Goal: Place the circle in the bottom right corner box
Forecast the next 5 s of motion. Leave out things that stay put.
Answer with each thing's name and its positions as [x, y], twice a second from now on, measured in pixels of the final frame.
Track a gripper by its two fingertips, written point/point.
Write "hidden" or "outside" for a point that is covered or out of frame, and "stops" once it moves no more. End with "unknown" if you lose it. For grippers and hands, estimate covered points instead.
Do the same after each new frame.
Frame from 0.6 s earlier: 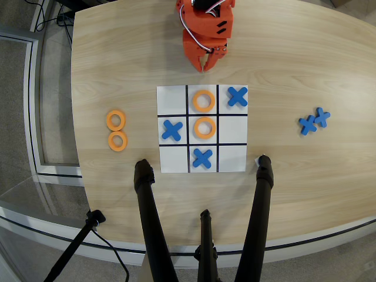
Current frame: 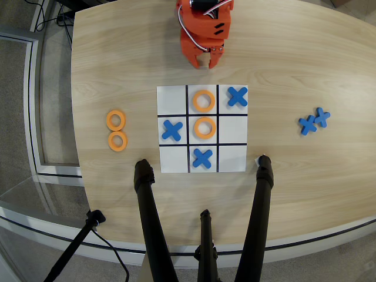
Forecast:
orange ring: [116, 120] hidden hidden hidden hidden hidden [116, 120] [116, 105] hidden hidden hidden
gripper: [199, 67]/[208, 67] [167, 93]/[178, 97] [128, 128]/[139, 134] [121, 127]/[131, 132] [116, 123]/[126, 129] [118, 121]/[127, 127] [119, 119]/[129, 125] [120, 102]/[129, 107] [131, 86]/[134, 87] [143, 87]/[146, 89] [175, 98]/[177, 99]

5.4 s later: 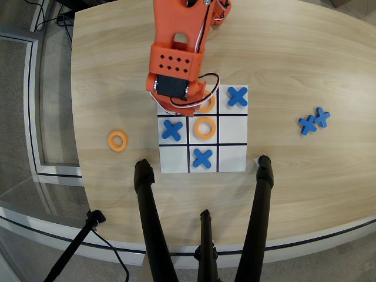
gripper: [179, 102]/[181, 103] [180, 101]/[182, 102] [179, 102]/[186, 105] [177, 121]/[190, 125] [199, 83]/[212, 83] [193, 68]/[193, 68] [147, 27]/[147, 27] [146, 11]/[146, 12] stops

